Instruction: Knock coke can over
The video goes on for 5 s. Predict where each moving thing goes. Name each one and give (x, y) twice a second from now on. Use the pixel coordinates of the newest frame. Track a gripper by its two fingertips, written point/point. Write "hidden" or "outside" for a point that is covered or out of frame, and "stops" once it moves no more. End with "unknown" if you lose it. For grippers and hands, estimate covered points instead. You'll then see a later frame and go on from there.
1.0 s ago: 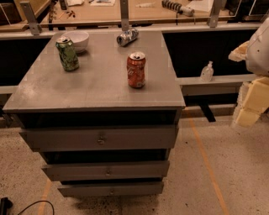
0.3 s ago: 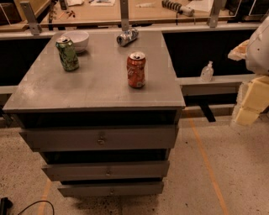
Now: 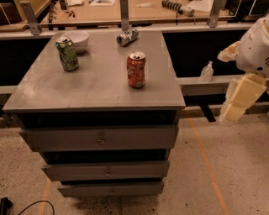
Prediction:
red coke can: (136, 70) (136, 70) (136, 70) (136, 70) (136, 70) (136, 70) (136, 70) (136, 70) (135, 70) (130, 65) (125, 58)
robot gripper: (224, 122)/(220, 57) (188, 109)/(186, 56) (169, 105)/(170, 56) (168, 104)/(170, 56) (156, 100)/(162, 58) (145, 94)/(156, 56) (140, 88)/(153, 54) (134, 84)/(147, 55) (127, 80)/(137, 60) (123, 75)/(129, 55) (119, 69)/(121, 51)

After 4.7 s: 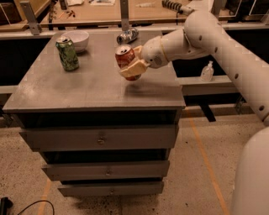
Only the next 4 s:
red coke can: (128, 63) (123, 56) (120, 57) (119, 63) (117, 68) (117, 73) (116, 78) (114, 81) (114, 80)
robot gripper: (121, 73)/(127, 54) (118, 67)/(119, 49) (117, 68)/(117, 51) (118, 73)/(117, 55) (118, 78)/(118, 60) (119, 85)/(119, 63) (121, 90)/(121, 63) (124, 90)/(123, 61) (128, 85)/(125, 56)

